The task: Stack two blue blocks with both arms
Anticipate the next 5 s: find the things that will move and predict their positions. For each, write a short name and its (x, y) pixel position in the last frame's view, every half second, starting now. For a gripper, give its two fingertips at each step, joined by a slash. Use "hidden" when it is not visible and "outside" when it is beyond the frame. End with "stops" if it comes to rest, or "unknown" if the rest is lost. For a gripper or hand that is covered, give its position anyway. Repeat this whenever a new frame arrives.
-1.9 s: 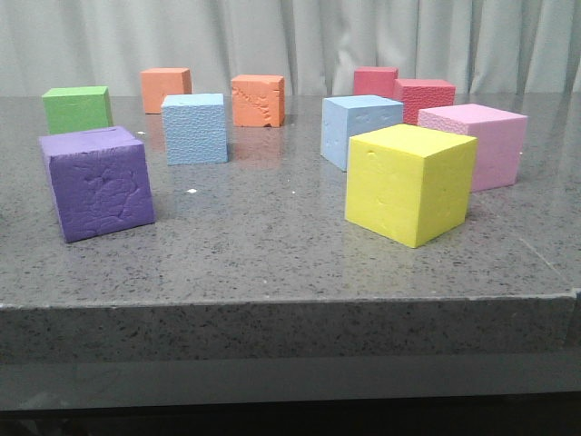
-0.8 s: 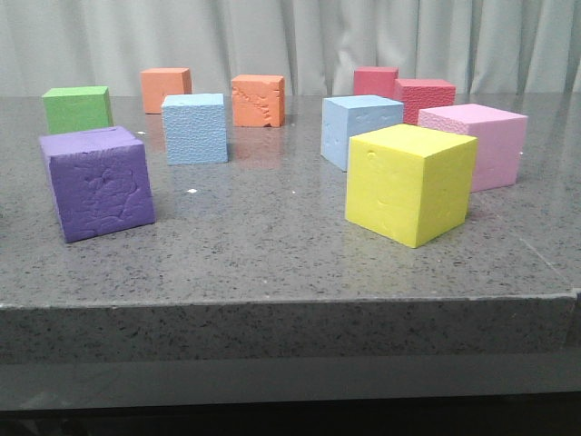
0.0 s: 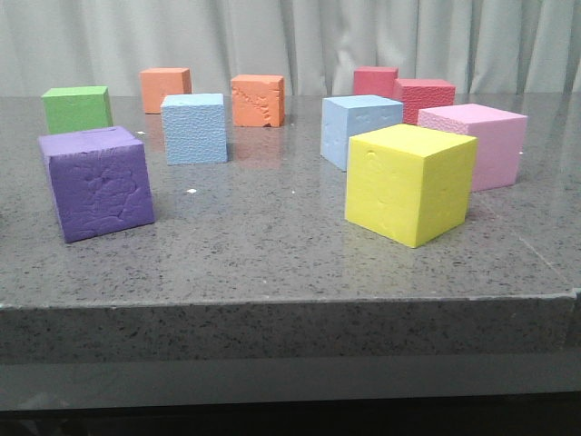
smooth light blue block: (362, 133) (362, 133) (362, 133) (362, 133) (362, 133) (362, 133) (362, 133) (362, 133) (357, 125) (341, 103) (324, 82)
robot's right gripper: outside outside outside outside outside outside outside outside (313, 73)/(369, 81) (322, 100)/(364, 104) (303, 32)/(348, 45)

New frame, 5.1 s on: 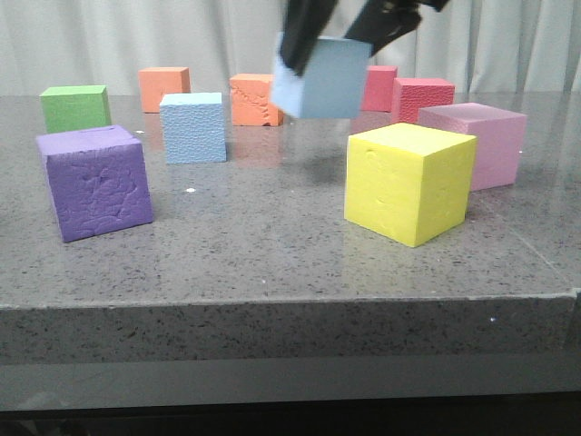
smooth light blue block: (320, 76) (276, 129) (250, 161) stops
robot's left gripper: outside outside outside outside outside outside outside outside outside (166, 3)/outside (181, 67)/(243, 56)
robot's right gripper: (277, 34)/(325, 49) (195, 102)/(255, 108) (190, 132)/(263, 136) (177, 7)/(262, 28) outside outside outside outside outside outside outside

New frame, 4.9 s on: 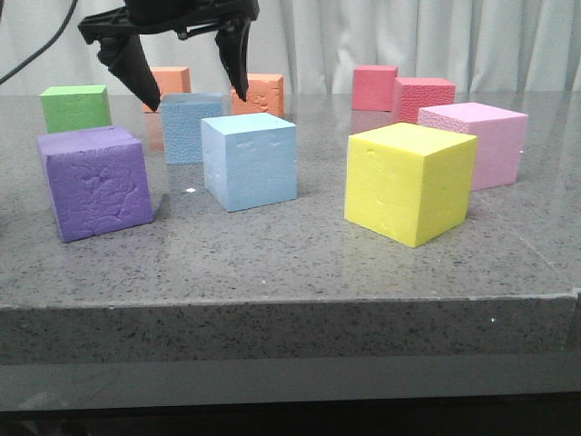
textured light blue block: (194, 129) (194, 129) (196, 128) (199, 103) (218, 51) (231, 33) (237, 62) (241, 85) stops
robot's left gripper: (180, 61)/(242, 50) (183, 68)/(238, 58) (187, 67)/(227, 61) (188, 36)/(225, 29) outside outside outside (228, 2)/outside (222, 6)/outside outside outside

